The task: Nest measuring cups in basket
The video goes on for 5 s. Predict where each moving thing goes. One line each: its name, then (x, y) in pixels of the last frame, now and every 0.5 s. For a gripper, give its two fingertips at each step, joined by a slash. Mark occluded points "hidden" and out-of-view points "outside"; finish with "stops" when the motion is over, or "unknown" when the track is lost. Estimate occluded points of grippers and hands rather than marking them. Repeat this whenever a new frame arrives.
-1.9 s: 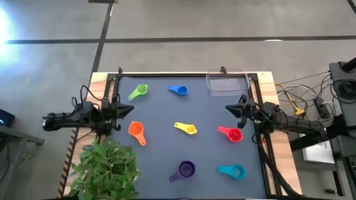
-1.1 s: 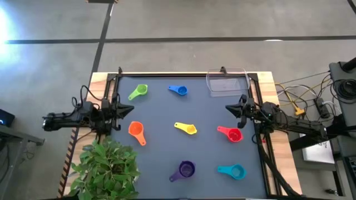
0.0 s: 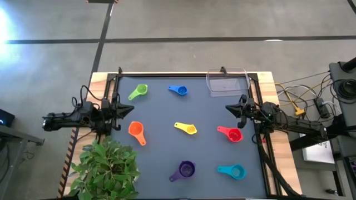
robot's left gripper: (134, 107)/(134, 107) (134, 107)/(134, 107) (134, 107)/(134, 107) (134, 107)/(134, 107) (134, 106)/(134, 106) (136, 101)/(136, 101) (139, 113)/(139, 113) (139, 118)/(139, 118) (145, 117)/(146, 117) (147, 123)/(152, 125) (140, 128)/(147, 131)

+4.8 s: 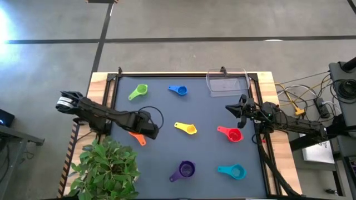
orange measuring cup: (137, 133) (137, 133) (147, 136) (162, 143) (177, 149) (184, 154) (185, 160) (185, 165) stops
robot's left gripper: (143, 127)/(149, 130) (138, 129)/(143, 130) (143, 130)/(144, 131) (161, 131)/(161, 131) (181, 148)/(181, 148) (183, 162)/(183, 162) (189, 173)/(189, 173) (185, 170)/(185, 174) (189, 170)/(190, 181) (189, 171)/(190, 180) (188, 171)/(188, 176)

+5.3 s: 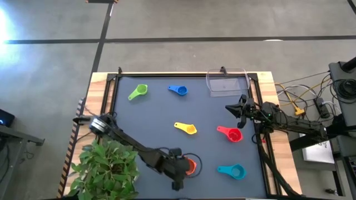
orange measuring cup: (185, 168) (184, 168) (180, 164) (173, 156) (167, 145) (161, 132) (158, 124) stops
robot's left gripper: (187, 168)/(187, 174) (189, 171)/(190, 176) (185, 170)/(185, 174) (181, 165)/(181, 165) (171, 145)/(171, 145) (162, 129)/(162, 129) (162, 127)/(162, 127) (161, 125)/(161, 128) (165, 119)/(164, 123) (166, 114)/(166, 119) (171, 103)/(171, 107)

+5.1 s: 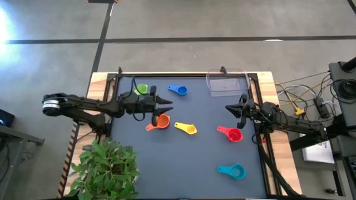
red measuring cup: (231, 133) (231, 133) (231, 133) (231, 133) (231, 133) (231, 133) (231, 133) (231, 133) (231, 134) (230, 134) (210, 128)
robot's left gripper: (173, 102)/(174, 106) (181, 94)/(182, 97) (168, 88)/(170, 90) (170, 94)/(172, 97) (168, 97)/(169, 99) (164, 100)/(165, 103) (165, 103)/(166, 106) (165, 103)/(166, 106) (165, 103)/(166, 106) (165, 103)/(166, 106) (165, 108)/(166, 110)
robot's right gripper: (225, 108)/(225, 108) (225, 107)/(225, 107) (228, 99)/(228, 99) (228, 99)/(228, 99) (224, 103)/(224, 103) (224, 114)/(225, 113) (231, 124)/(233, 120) (234, 131)/(235, 127) (236, 132)/(239, 128) (236, 132)/(237, 132) (220, 121)/(220, 121)

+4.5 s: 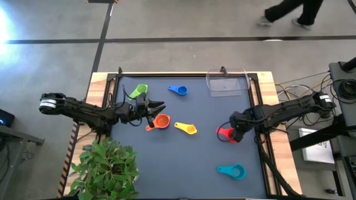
red measuring cup: (230, 134) (210, 128) (190, 121) (175, 117) (164, 114) (160, 117) (159, 120) stops
robot's left gripper: (165, 103)/(166, 106) (165, 108)/(166, 110) (160, 106)/(161, 109) (152, 98)/(153, 101) (146, 99)/(147, 102) (146, 99)/(147, 102) (147, 99)/(148, 102) (148, 99)/(149, 103) (149, 100)/(150, 104) (153, 102)/(154, 105) (156, 103)/(157, 106)
robot's right gripper: (236, 132)/(237, 132) (220, 121)/(220, 121) (195, 113)/(195, 113) (178, 113)/(178, 113) (167, 105)/(167, 105) (166, 110)/(166, 110) (166, 111)/(165, 109) (168, 114)/(167, 110) (182, 122)/(182, 118) (212, 133)/(212, 129) (230, 152)/(230, 148)

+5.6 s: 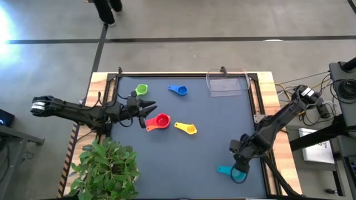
teal measuring cup: (233, 172) (233, 172) (233, 171) (231, 169) (203, 135) (178, 118) (164, 118) (161, 119) stops
robot's left gripper: (156, 103)/(157, 106) (156, 101)/(157, 104) (155, 100)/(157, 103) (155, 100)/(156, 103) (152, 98)/(154, 101) (145, 97)/(146, 100) (140, 94)/(142, 97) (140, 94)/(141, 97) (140, 96)/(142, 99) (141, 92)/(143, 95) (144, 92)/(146, 94)
robot's right gripper: (240, 163)/(241, 160) (239, 170)/(240, 167) (240, 170)/(241, 167) (238, 165)/(238, 165) (206, 123)/(206, 122) (179, 110)/(179, 110) (166, 109)/(166, 109) (165, 112)/(165, 111) (171, 111)/(170, 107) (184, 114)/(183, 110) (194, 111)/(193, 107)

